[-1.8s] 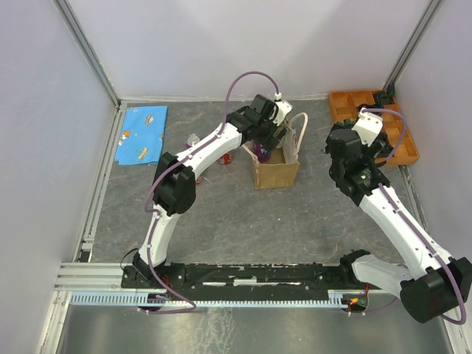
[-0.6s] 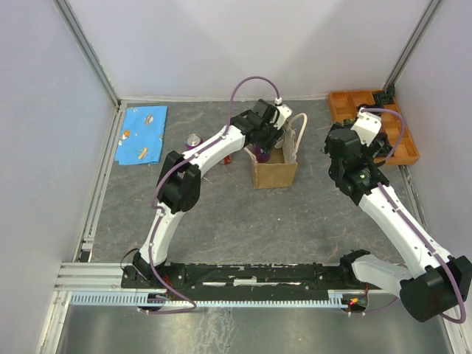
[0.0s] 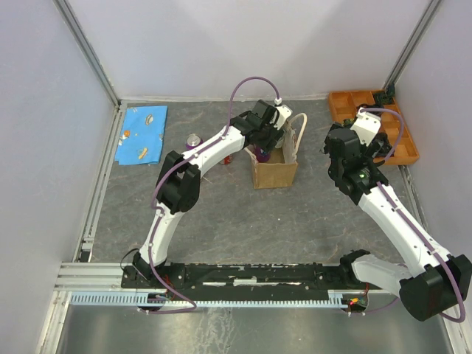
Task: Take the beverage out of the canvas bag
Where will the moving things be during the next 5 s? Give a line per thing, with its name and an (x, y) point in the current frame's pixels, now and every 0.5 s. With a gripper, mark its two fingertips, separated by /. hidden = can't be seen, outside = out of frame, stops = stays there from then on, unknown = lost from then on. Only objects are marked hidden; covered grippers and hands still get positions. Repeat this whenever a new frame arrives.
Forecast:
purple soda can: (263, 150) (263, 151) (274, 118) (239, 93) (223, 130) (218, 159) (220, 170) stops
robot's left gripper: (259, 137)/(271, 148) (260, 138)/(272, 149) (265, 102)/(280, 114) (228, 74)/(247, 85) (196, 115)/(215, 123) (210, 144)/(226, 152) (211, 158)/(226, 166) (210, 160)/(225, 167) (207, 148)/(229, 158) (214, 72)/(242, 81) (265, 105)/(279, 114)

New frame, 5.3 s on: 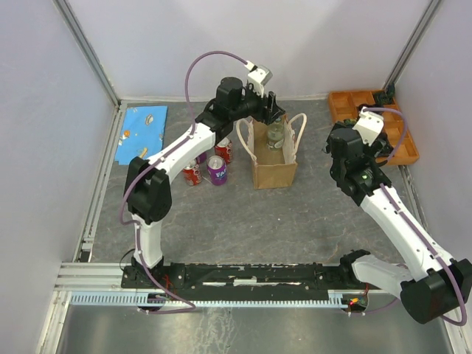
clear glass bottle: (276, 133) (276, 133) (276, 133) (276, 133) (276, 133) (276, 134) (277, 134) (277, 136) (277, 138) (277, 114) (225, 122)
robot's left gripper: (273, 103)/(285, 112) (274, 114)/(286, 123) (276, 112)/(287, 121) (279, 114)/(288, 123) (279, 119)/(287, 126) (277, 120)/(285, 128) (278, 120)/(285, 126) (281, 119)/(284, 122) (280, 120)/(284, 124) (278, 93)/(283, 97) (223, 97)/(230, 101)
robot's right gripper: (337, 140)/(363, 151) (336, 141)/(362, 152) (332, 139)/(359, 148) (329, 139)/(356, 147) (330, 138)/(357, 147) (328, 138)/(355, 147) (326, 140)/(352, 148) (326, 140)/(352, 148) (326, 141)/(352, 148) (328, 141)/(354, 149) (331, 136)/(357, 146)

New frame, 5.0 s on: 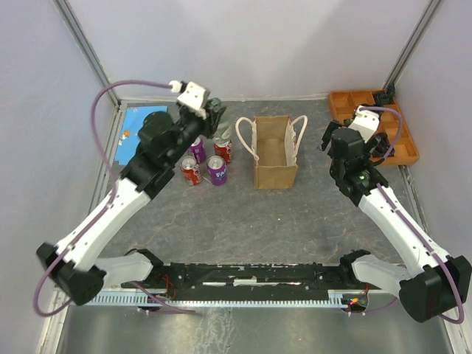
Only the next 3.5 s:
clear glass bottle: (220, 123) (189, 168) (196, 189) (202, 187) (203, 190) stops
robot's left gripper: (216, 100)/(224, 104) (184, 155)/(191, 157) (190, 172)/(197, 174) (199, 169)/(205, 171) (194, 170)/(210, 175) (181, 157)/(202, 160) (122, 155)/(148, 144) (105, 172)/(129, 156)
robot's right gripper: (331, 136)/(357, 146) (333, 136)/(360, 146) (336, 141)/(363, 152) (336, 141)/(363, 152) (336, 142)/(362, 152) (338, 142)/(364, 153) (367, 145)/(392, 160) (375, 151)/(397, 170)

